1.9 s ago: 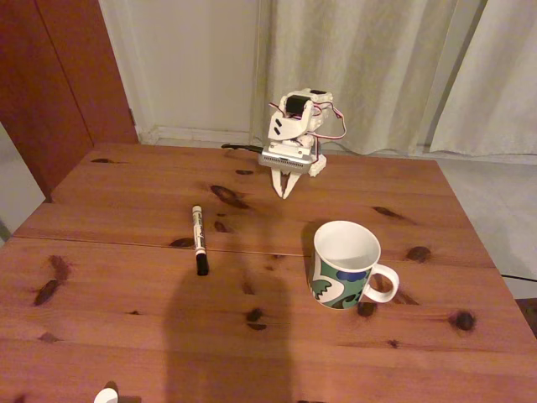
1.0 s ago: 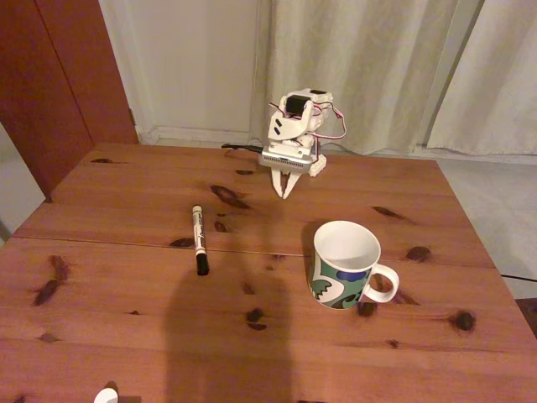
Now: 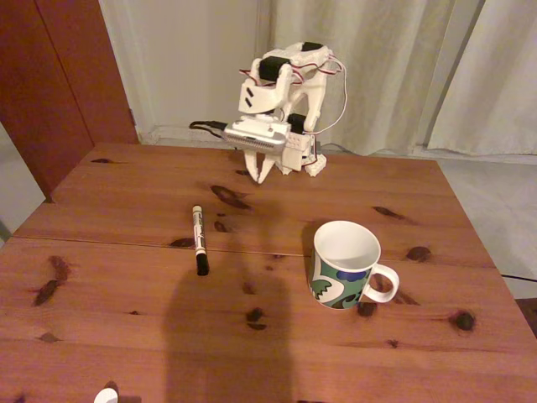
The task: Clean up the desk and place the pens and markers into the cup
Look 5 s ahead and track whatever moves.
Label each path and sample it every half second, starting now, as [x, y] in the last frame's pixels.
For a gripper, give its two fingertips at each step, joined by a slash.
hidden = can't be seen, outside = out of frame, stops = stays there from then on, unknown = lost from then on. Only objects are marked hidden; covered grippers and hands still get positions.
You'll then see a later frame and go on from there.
gripper: [255, 185]/[255, 185] [226, 217]/[226, 217] [232, 229]/[232, 229] [203, 213]/[203, 213] [207, 216]/[207, 216] [191, 225]/[191, 226] [191, 227]/[187, 234] [210, 227]/[207, 236] [216, 227]/[213, 236] [204, 226]/[200, 235] [208, 233]/[204, 243]

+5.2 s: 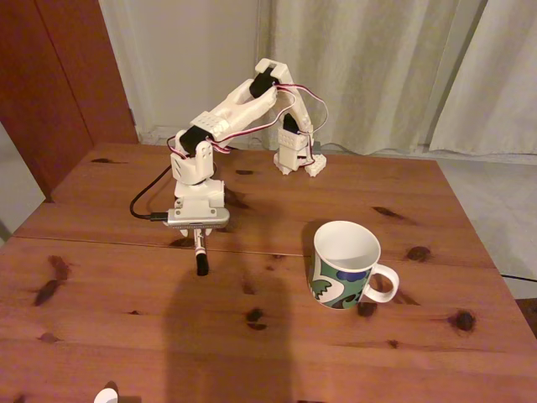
white marker with black cap: [200, 240] [205, 235] [230, 215] [284, 190] [342, 181] [367, 196] [362, 209] [362, 212] [341, 255] [340, 260] [340, 260]
gripper: [204, 236]/[201, 245] [203, 235]/[202, 238] [227, 209]/[226, 212] [279, 206]/[278, 205] [345, 198]/[346, 195] [366, 220]/[367, 216] [366, 231]/[366, 228] [366, 232]/[367, 228] [365, 234]/[366, 228] [348, 184]/[348, 184] [317, 201]/[317, 201]

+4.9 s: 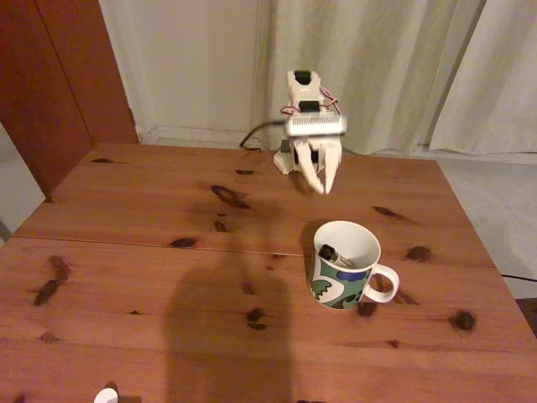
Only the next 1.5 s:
gripper: [323, 196]/[323, 196] [301, 205]/[301, 205] [299, 200]/[299, 200] [297, 199]/[297, 199]

